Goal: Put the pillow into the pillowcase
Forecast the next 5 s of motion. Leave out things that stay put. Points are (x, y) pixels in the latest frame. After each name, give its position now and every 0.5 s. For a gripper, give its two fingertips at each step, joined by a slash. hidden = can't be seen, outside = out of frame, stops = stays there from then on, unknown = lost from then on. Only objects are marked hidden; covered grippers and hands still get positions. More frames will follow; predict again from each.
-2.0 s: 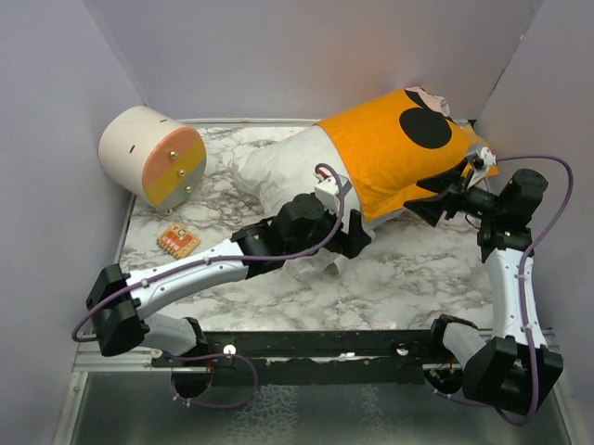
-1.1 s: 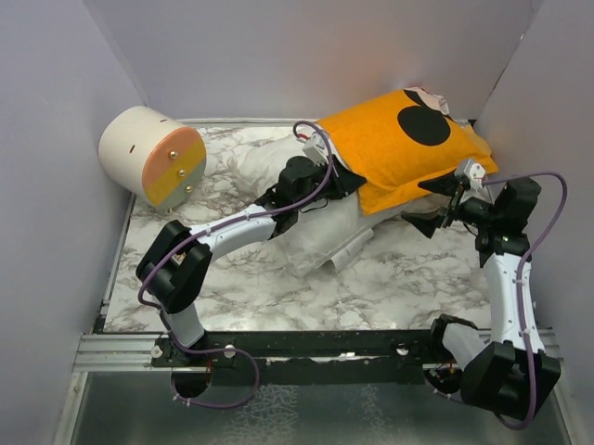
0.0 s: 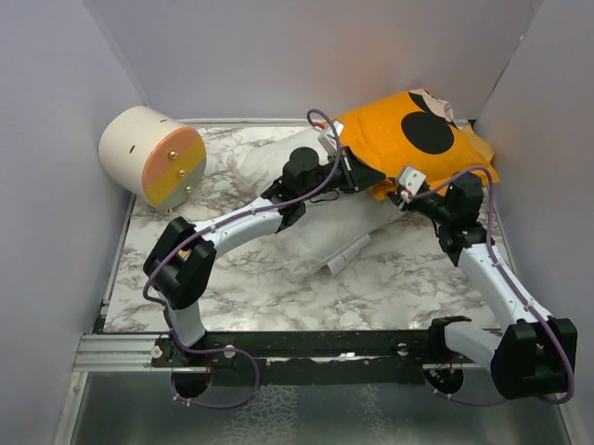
white pillow: (345, 178) (345, 177) (345, 177) (359, 184) (372, 191) (378, 191) (371, 181) (366, 174) (365, 173) (364, 171) (367, 185)
orange Mickey Mouse pillowcase: (412, 141) (410, 137) (412, 142) (425, 144) (438, 147) (442, 145) (435, 137) (429, 132) (427, 130) (425, 129) (431, 155)
robot's left gripper: (385, 176)/(385, 176) (306, 204)/(327, 215) (282, 246)/(305, 251) (320, 226)/(320, 226) (343, 208)/(344, 208) (319, 216)/(319, 216) (286, 194)/(286, 194) (283, 193)/(283, 193) (284, 193)/(284, 193) (285, 191)/(285, 190) (291, 196)/(291, 196)
robot's right gripper: (382, 187)/(387, 179) (393, 174)/(394, 173) (383, 189)/(384, 187) (388, 167)/(389, 165) (397, 131)/(398, 129) (343, 139)/(344, 136) (383, 146)/(398, 118) (414, 187)/(429, 178) (416, 177)/(426, 172) (412, 171)/(413, 170) (399, 147)/(399, 145)

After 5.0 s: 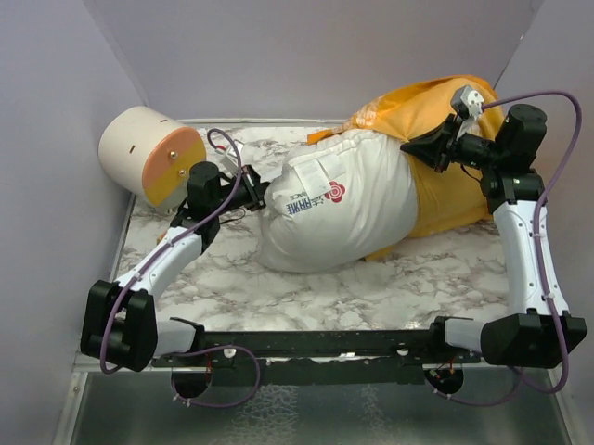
white pillow: (368, 184) (358, 206) (355, 207) (352, 208) (344, 204) (339, 198) (337, 200) stops
orange Mickey Mouse pillowcase: (431, 153) (431, 190) (426, 184) (423, 186) (416, 178) (416, 172) (417, 172) (416, 172) (416, 178) stops
robot's left gripper: (289, 192)/(290, 192) (296, 208)/(297, 207) (291, 206)/(294, 205) (242, 198)/(265, 199) (239, 188)/(262, 193) (320, 170)/(333, 178) (345, 168)/(351, 171) (353, 168)/(354, 169) (349, 167)/(352, 168) (306, 182)/(326, 192) (269, 228)/(290, 234)
robot's right gripper: (400, 145)/(401, 144) (360, 162)/(360, 160) (340, 171)/(341, 169) (365, 175)/(373, 154) (397, 186)/(412, 167) (404, 172)/(413, 164) (390, 170)/(398, 162) (372, 169)/(372, 168) (359, 187)/(360, 186) (367, 191)/(367, 190) (367, 191)/(367, 190)

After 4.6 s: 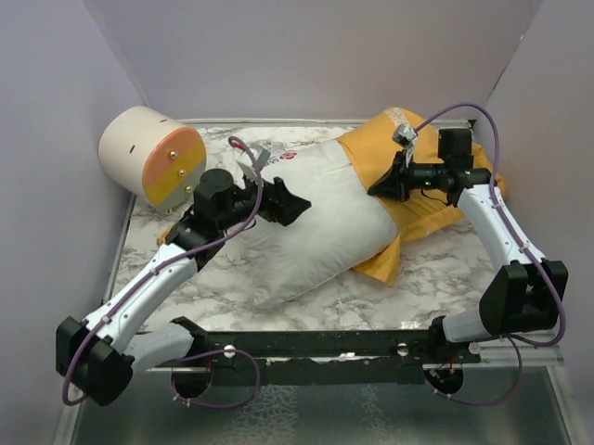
orange Mickey Mouse pillowcase: (416, 181) (414, 179) (412, 178) (412, 179) (412, 180) (412, 180) (413, 175) (410, 170) (407, 170) (407, 170) (407, 165)
robot's left gripper: (291, 192)/(311, 202) (273, 229)/(293, 234) (276, 225)/(296, 230) (271, 218)/(292, 225) (262, 235)/(287, 241) (267, 233)/(288, 235) (281, 232)/(298, 234) (280, 235)/(299, 241) (297, 206)/(319, 218) (322, 201)/(347, 220) (331, 204)/(341, 212)
robot's right gripper: (367, 191)/(368, 190) (367, 188)/(367, 187) (368, 175)/(369, 174) (369, 182)/(369, 181) (369, 182)/(369, 181) (369, 181)/(369, 180) (354, 170)/(354, 169) (370, 196)/(378, 175) (391, 199)/(401, 179) (398, 205)/(407, 196) (398, 199)/(399, 198)

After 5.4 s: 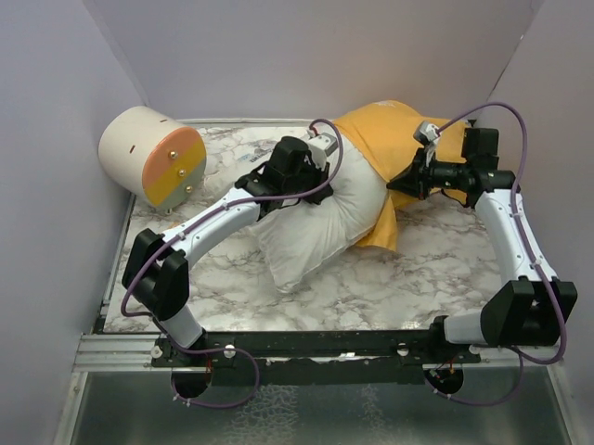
white pillow: (336, 188) (337, 188) (345, 189) (349, 188) (349, 188) (349, 185) (362, 193) (375, 201) stops
orange Mickey Mouse pillowcase: (408, 158) (413, 151) (418, 156) (420, 158) (420, 158) (422, 155) (432, 171) (442, 189) stops
robot's left gripper: (333, 193)/(333, 193) (346, 192)/(346, 192) (349, 195)/(349, 195) (353, 193)/(353, 193) (353, 193)/(353, 193) (357, 187)/(357, 187) (353, 159)/(353, 159) (354, 167)/(354, 167) (290, 146)/(310, 149) (284, 187)/(302, 217) (305, 194)/(317, 216)
robot's right gripper: (386, 185)/(386, 184) (376, 174)/(377, 173) (366, 185)/(368, 181) (405, 207)/(418, 192) (404, 216)/(414, 216) (395, 220)/(395, 220) (359, 168)/(359, 168) (343, 145)/(343, 144) (347, 165)/(347, 164) stops

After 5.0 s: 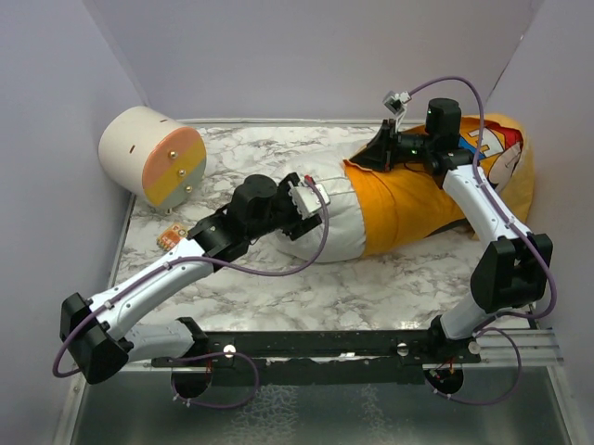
white pillow: (379, 199) (362, 188) (342, 176) (338, 172) (336, 170) (338, 174) (348, 192) (353, 197) (353, 197) (353, 197) (363, 186)
orange Mickey Mouse pillowcase: (440, 184) (431, 150) (383, 121) (368, 117) (365, 115) (370, 122) (392, 150) (396, 160) (395, 159) (395, 159) (406, 153)
robot's left gripper: (306, 195)/(316, 215) (347, 206)/(347, 207) (321, 208)/(321, 208) (313, 205)/(314, 205) (314, 204)/(314, 205) (316, 168)/(316, 168) (313, 188)/(316, 188) (256, 178)/(280, 180) (263, 224)/(280, 225) (293, 243)/(317, 247) (323, 222)/(329, 223)
robot's right gripper: (348, 162)/(348, 161) (329, 141)/(329, 140) (318, 182)/(323, 162) (367, 202)/(379, 168) (369, 188)/(375, 179) (333, 162)/(334, 160) (345, 194)/(345, 191) (375, 208)/(382, 174) (378, 220)/(392, 192) (377, 215)/(385, 199) (350, 188)/(350, 186)

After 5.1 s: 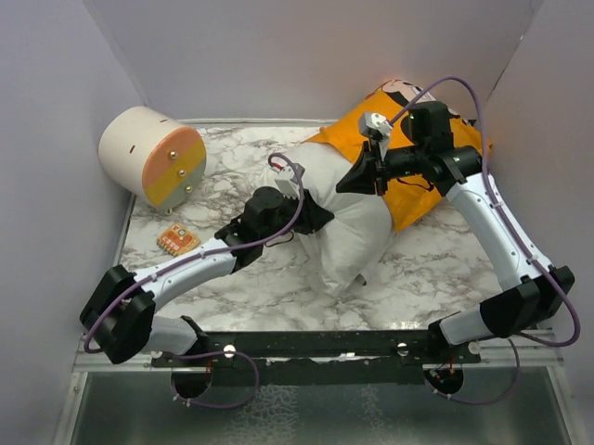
white pillow: (366, 183) (364, 179) (364, 180) (362, 180) (358, 180) (354, 181) (351, 180) (351, 177) (351, 174) (351, 172) (348, 168)
orange Mickey Mouse pillowcase: (408, 151) (407, 146) (407, 145) (404, 146) (397, 150) (392, 153) (392, 153) (392, 152) (393, 151) (394, 150) (394, 141)
robot's left gripper: (329, 213)/(332, 214) (327, 208)/(329, 208) (329, 210)/(330, 211) (329, 201)/(330, 202) (327, 214)/(336, 219) (300, 222)/(314, 234) (329, 247)/(346, 266) (328, 240)/(347, 264) (345, 247)/(357, 277) (329, 234)/(336, 250) (327, 224)/(327, 224)
robot's right gripper: (337, 188)/(337, 187) (374, 199)/(395, 171) (393, 184)/(397, 180) (336, 182)/(336, 180) (359, 208)/(360, 205) (381, 210)/(385, 191) (408, 209)/(414, 194) (407, 215)/(412, 199) (407, 215)/(413, 198) (407, 215)/(414, 198) (418, 197)/(432, 175)

